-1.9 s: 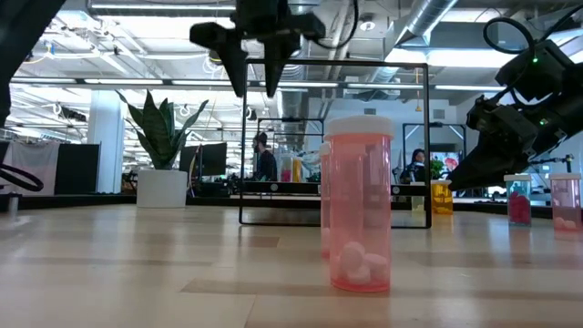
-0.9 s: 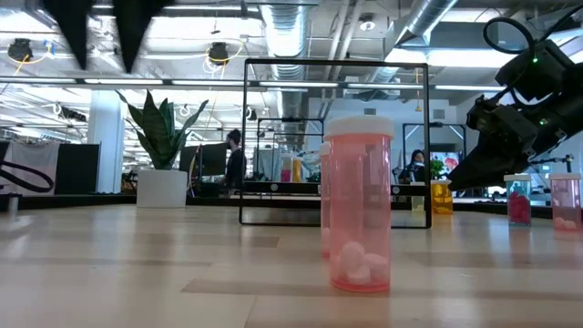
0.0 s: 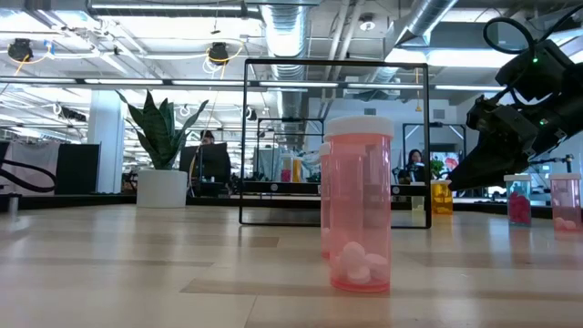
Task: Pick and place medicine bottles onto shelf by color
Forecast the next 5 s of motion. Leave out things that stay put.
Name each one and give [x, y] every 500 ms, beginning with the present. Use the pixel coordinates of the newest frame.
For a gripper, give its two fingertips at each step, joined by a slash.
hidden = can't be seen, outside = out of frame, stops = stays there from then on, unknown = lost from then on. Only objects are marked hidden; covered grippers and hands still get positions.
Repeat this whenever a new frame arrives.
pale yellow pill bottle: hidden hidden hidden hidden hidden hidden [74, 133] [184, 156] [212, 160] [232, 161] [256, 161]
robot's left gripper: outside outside outside outside outside outside [81, 117]/[103, 119] [179, 150]/[195, 149] [205, 150]/[219, 148] [227, 157]/[241, 155] [254, 150]/[267, 149]

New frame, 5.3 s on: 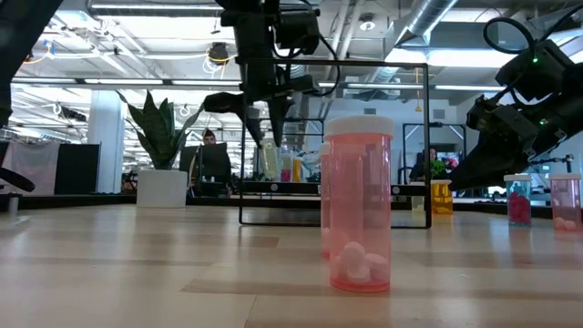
pale yellow pill bottle: [271, 159] [280, 165] [281, 164] [272, 159] [271, 161] stops
robot's left gripper: [265, 151]/[278, 149] [277, 159]/[290, 157] [272, 155]/[285, 153] [263, 156]/[277, 155] [263, 156]/[277, 155] [266, 157]/[280, 155] [261, 155]/[276, 154] [260, 156]/[275, 155] [260, 157]/[274, 155] [260, 157]/[277, 155] [263, 158]/[280, 156]

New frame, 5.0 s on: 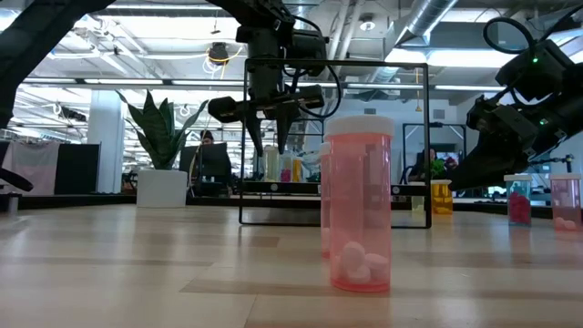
pale yellow pill bottle: [271, 164] [273, 164] [280, 164] [283, 164] stops
robot's left gripper: [263, 158]/[280, 156] [267, 158]/[280, 157] [274, 158]/[287, 156] [278, 158]/[291, 155] [280, 157]/[293, 155] [279, 158]/[292, 155] [278, 158]/[295, 155] [271, 131]/[287, 129] [214, 95]/[224, 94] [168, 101]/[175, 97] [169, 116]/[174, 112]

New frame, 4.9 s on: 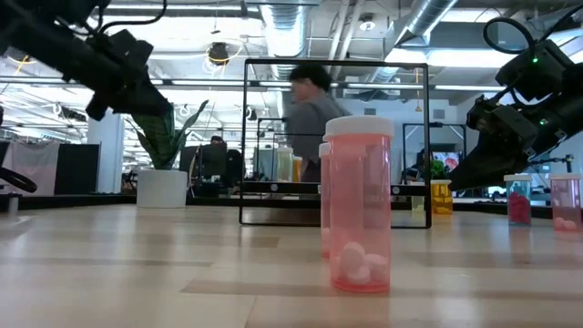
robot's left gripper: [167, 114]/[172, 110] [166, 129]/[171, 124] [154, 148]/[160, 142] [136, 167]/[143, 163] stops
robot's right gripper: [448, 178]/[447, 188] [447, 178]/[447, 188] [447, 178]/[447, 188] [449, 180]/[449, 191] [446, 177]/[446, 187] [418, 110]/[418, 131] [414, 97]/[417, 127] [418, 132]/[430, 158] [435, 154]/[456, 176] [447, 152]/[476, 163] [440, 151]/[467, 153]

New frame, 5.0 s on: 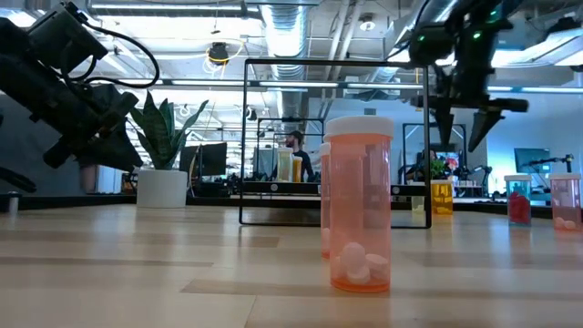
amber pill bottle: [442, 197] [442, 197] [442, 197] [442, 197] [442, 197] [442, 197] [441, 197] [440, 197] [441, 192] [433, 176] [400, 161]
robot's right gripper: [440, 151]/[467, 153] [424, 168]/[451, 167] [423, 175]/[449, 176] [426, 186]/[450, 187] [426, 194]/[449, 196] [428, 194]/[447, 196] [431, 194]/[452, 196] [424, 194]/[442, 196] [428, 193]/[444, 195] [425, 169]/[441, 172] [390, 154]/[403, 157]

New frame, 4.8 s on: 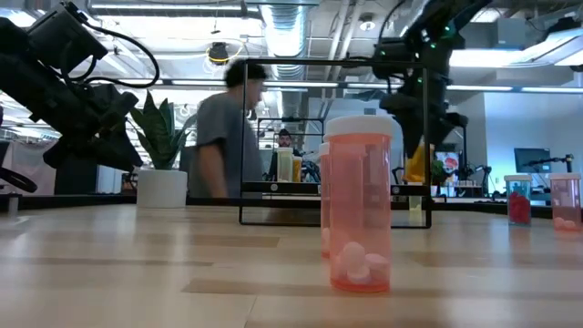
amber pill bottle: [417, 164] [375, 157] [343, 158] [327, 161] [325, 163] stops
robot's right gripper: [407, 158]/[421, 162] [369, 152]/[381, 155] [342, 160]/[351, 161] [328, 162]/[334, 163] [324, 164]/[328, 165] [321, 163]/[323, 164] [322, 165]/[324, 165] [322, 165]/[323, 165] stops

